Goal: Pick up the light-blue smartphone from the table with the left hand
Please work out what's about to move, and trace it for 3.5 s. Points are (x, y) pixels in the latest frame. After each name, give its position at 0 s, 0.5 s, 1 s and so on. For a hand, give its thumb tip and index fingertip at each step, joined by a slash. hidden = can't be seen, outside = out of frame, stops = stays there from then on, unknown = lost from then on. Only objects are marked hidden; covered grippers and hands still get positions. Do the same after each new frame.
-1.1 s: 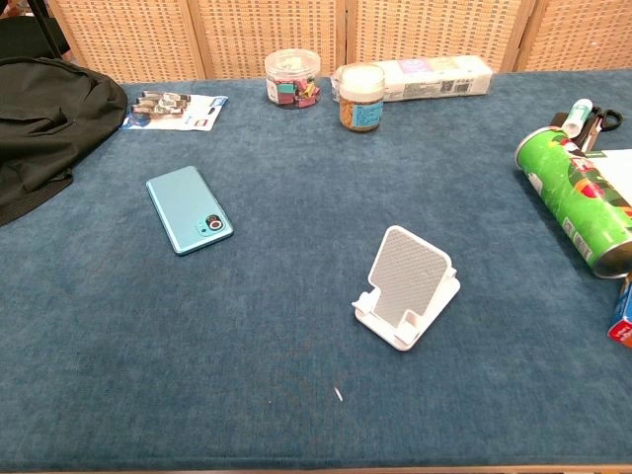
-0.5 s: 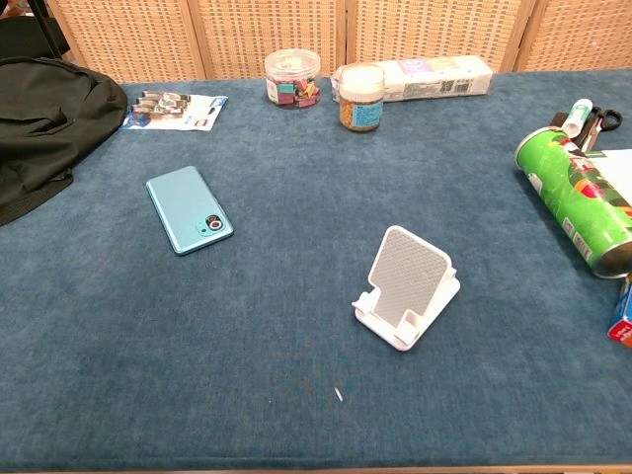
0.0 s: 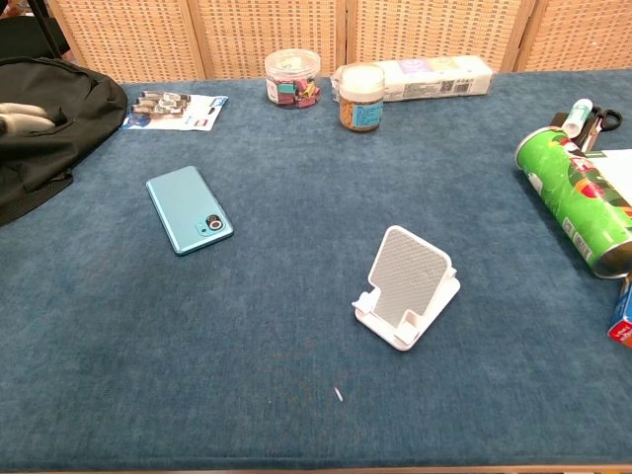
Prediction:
light-blue smartphone: (189, 208) (189, 208) (189, 208) (189, 208) (190, 208) (193, 199) (200, 193) (199, 196)
left robot hand: (0, 207)/(53, 125) (112, 221)/(168, 150) (148, 226)/(204, 161) (161, 229)/(216, 165) (162, 229)/(206, 188) (170, 198)/(201, 188) (199, 155)/(228, 144) (217, 145)/(263, 90)

